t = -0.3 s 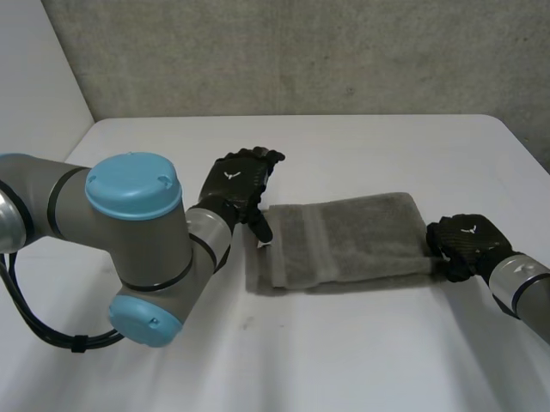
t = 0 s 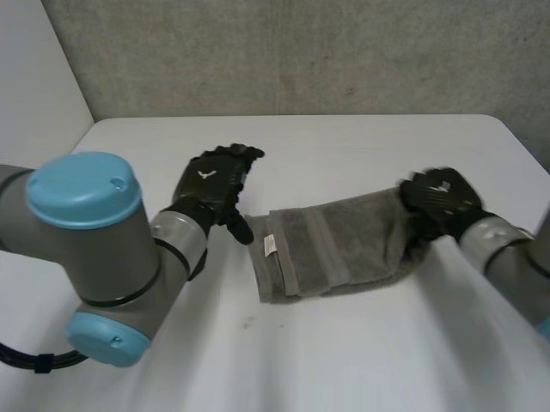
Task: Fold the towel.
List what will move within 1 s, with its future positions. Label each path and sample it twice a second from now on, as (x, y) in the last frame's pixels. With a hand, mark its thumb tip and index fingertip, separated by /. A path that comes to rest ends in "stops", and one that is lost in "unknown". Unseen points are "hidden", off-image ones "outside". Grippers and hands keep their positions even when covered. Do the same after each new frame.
gray towel: (337, 245) (288, 254) (288, 254)
left hand: (247, 240)/(262, 154) (201, 239)/(207, 154) (250, 238)/(255, 157)
right hand: (412, 239)/(403, 203) (242, 304)/(217, 284) (332, 250)/(302, 178)

